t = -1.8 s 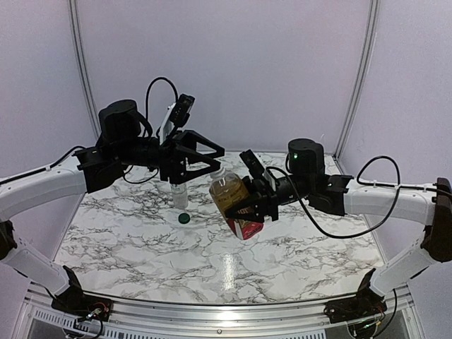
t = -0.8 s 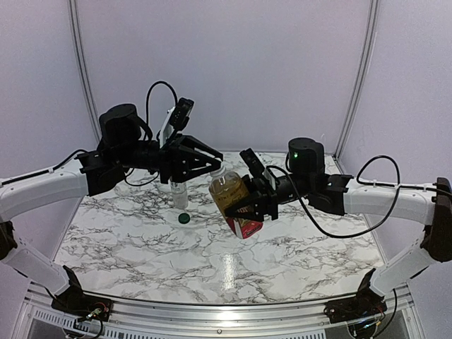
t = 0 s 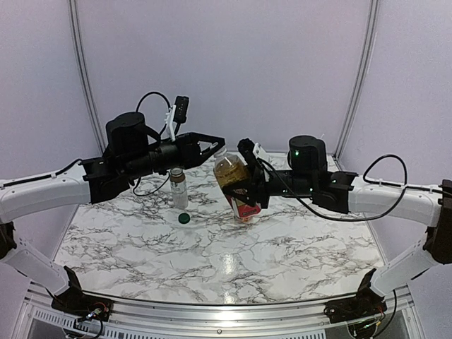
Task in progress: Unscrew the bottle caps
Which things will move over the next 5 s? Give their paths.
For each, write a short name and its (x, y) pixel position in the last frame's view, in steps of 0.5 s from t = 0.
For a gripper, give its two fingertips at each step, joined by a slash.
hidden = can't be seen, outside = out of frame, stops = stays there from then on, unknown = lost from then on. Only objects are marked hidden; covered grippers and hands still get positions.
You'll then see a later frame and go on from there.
tea bottle with red and gold label: (236, 184) (237, 177) (240, 176) (243, 176) (242, 180) (239, 185) (235, 192) (227, 200) (223, 201) (224, 202) (205, 199)
white bottle cap: (218, 146) (211, 138) (186, 148) (157, 165) hidden hidden (173, 217) stops
robot's left gripper: (218, 143)/(223, 143) (210, 140)/(216, 136) (187, 143)/(195, 140) (144, 178)/(153, 176) (144, 211)/(153, 209) (147, 216)/(157, 215) (154, 191)/(170, 189) (175, 157)/(183, 161) (202, 166)/(209, 173) (208, 171)/(212, 175) (202, 174)/(205, 177)
robot's right gripper: (225, 189)/(230, 177) (228, 182)/(237, 171) (229, 182)/(237, 170) (231, 181)/(238, 170) (232, 187)/(238, 175) (230, 188)/(237, 177) (225, 199)/(229, 187) (217, 211)/(219, 198) (212, 212)/(213, 199) (212, 213)/(214, 200) (211, 220)/(216, 193)

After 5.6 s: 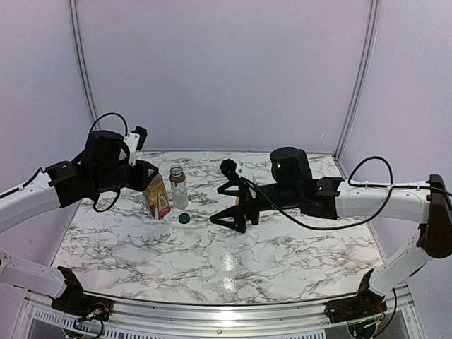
robot's left gripper: (148, 169)/(156, 171) (142, 169)/(150, 170) (145, 164)/(152, 164) (139, 167)/(155, 166) (127, 178)/(150, 174) (145, 211)/(162, 209) (161, 212)/(174, 211) (164, 214)/(173, 214) (164, 214)/(171, 214) (163, 215)/(168, 215) (151, 219)/(156, 219)
robot's right gripper: (211, 220)/(219, 193) (212, 221)/(220, 194) (213, 220)/(222, 194) (213, 221)/(222, 194) (213, 221)/(222, 195) (212, 224)/(221, 199) (213, 226)/(222, 201) (213, 227)/(222, 202) (214, 229)/(223, 203) stops

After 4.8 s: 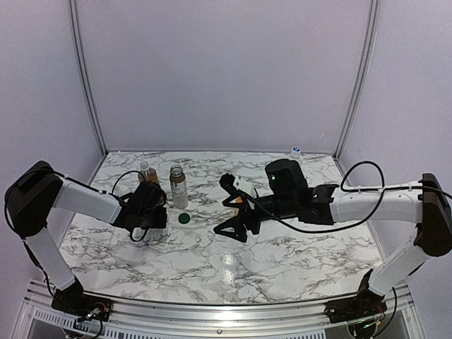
orange juice bottle: (244, 206) (244, 206) (244, 206) (244, 206) (244, 206) (241, 207) (224, 194) (213, 196) (209, 195) stops
orange bottle cap: hidden hidden hidden hidden hidden hidden (234, 177) (223, 177) (220, 176) stops
robot's left gripper: (157, 217)/(162, 217) (142, 218)/(147, 218) (137, 208)/(154, 208) (128, 194)/(153, 191) (130, 189)/(154, 185) (136, 186)/(158, 184) (169, 183)/(187, 192) (195, 180)/(213, 198) (202, 190)/(215, 207) (205, 192)/(215, 206) (205, 193)/(215, 207)
robot's right gripper: (215, 231)/(224, 206) (216, 226)/(229, 203) (229, 197)/(252, 182) (232, 194)/(252, 183) (238, 197)/(250, 190) (238, 196)/(245, 192) (225, 180)/(231, 177) (215, 180)/(220, 177) (214, 178)/(218, 176) stops

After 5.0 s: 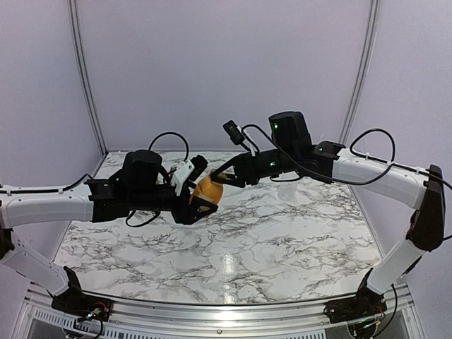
orange juice bottle: (207, 195) (210, 185) (210, 183) (210, 182) (210, 183) (210, 185) (212, 193) (213, 188) (209, 170) (208, 172) (207, 173)
orange bottle cap: (219, 176) (218, 163) (218, 160) (218, 158) (217, 161) (216, 163) (216, 168) (216, 162) (211, 146) (211, 149) (212, 150)
robot's left gripper: (205, 194)/(215, 208) (211, 185)/(220, 197) (212, 185)/(221, 196) (212, 183)/(221, 194) (211, 183)/(221, 194) (212, 188)/(220, 199) (220, 199)/(218, 212) (220, 190)/(220, 203) (212, 172)/(220, 182) (210, 174)/(220, 184) (209, 175)/(220, 185)
robot's right gripper: (212, 177)/(218, 174) (212, 161)/(219, 155) (211, 157)/(215, 154) (210, 156)/(213, 153) (209, 159)/(212, 156) (210, 163)/(211, 160) (217, 174)/(212, 168) (218, 167)/(211, 158) (213, 151)/(220, 144) (203, 143)/(214, 138) (201, 151)/(209, 148)

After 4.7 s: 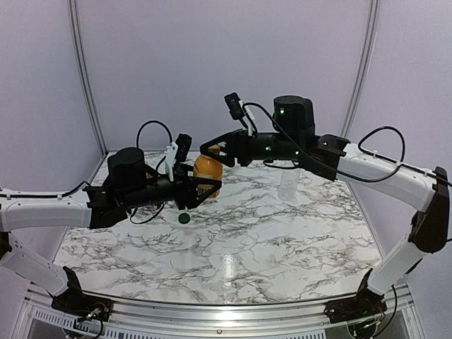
orange juice bottle: (208, 173) (207, 174) (208, 176) (213, 186) (214, 186) (211, 175) (209, 175) (208, 175) (208, 174) (207, 176) (207, 180)
orange bottle cap: (212, 150) (212, 150) (213, 153) (216, 161) (217, 161) (214, 151) (213, 152) (213, 152) (213, 151) (213, 153) (213, 158)
robot's left gripper: (210, 174)/(220, 184) (209, 175)/(219, 185) (210, 177)/(220, 188) (222, 192)/(221, 206) (223, 189)/(223, 202) (214, 176)/(223, 187) (209, 177)/(221, 187) (207, 176)/(220, 187) (207, 176)/(219, 187) (206, 177)/(219, 187) (206, 181)/(218, 192)
robot's right gripper: (201, 149)/(211, 145) (202, 150)/(207, 148) (205, 153)/(209, 150) (216, 167)/(211, 161) (218, 163)/(213, 153) (206, 142)/(218, 136) (203, 142)/(220, 138) (203, 145)/(216, 143) (201, 149)/(214, 146) (203, 152)/(209, 151) (205, 157)/(210, 155)

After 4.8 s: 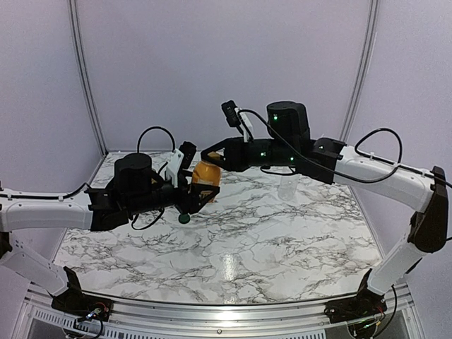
orange juice bottle: (206, 177) (210, 186) (213, 195) (211, 187) (210, 179) (209, 172) (208, 172) (208, 172) (207, 175) (210, 184) (212, 189)
orange bottle cap: (213, 156) (215, 162) (218, 168) (216, 161) (215, 154) (214, 148) (213, 148) (213, 149) (213, 152) (217, 159) (219, 164)
robot's left gripper: (205, 179)/(218, 189) (215, 189)/(219, 203) (221, 199)/(219, 213) (217, 178)/(223, 190) (212, 174)/(222, 185) (209, 174)/(221, 185) (207, 174)/(220, 185) (207, 173)/(219, 184) (206, 175)/(219, 186) (218, 194)/(220, 209) (220, 198)/(218, 212)
robot's right gripper: (204, 155)/(210, 153) (210, 166)/(210, 161) (218, 172)/(213, 165) (215, 160)/(218, 149) (205, 137)/(221, 133) (202, 145)/(216, 142) (201, 147)/(213, 144) (201, 149)/(210, 146) (203, 151)/(209, 148) (217, 170)/(213, 163) (222, 173)/(215, 161)

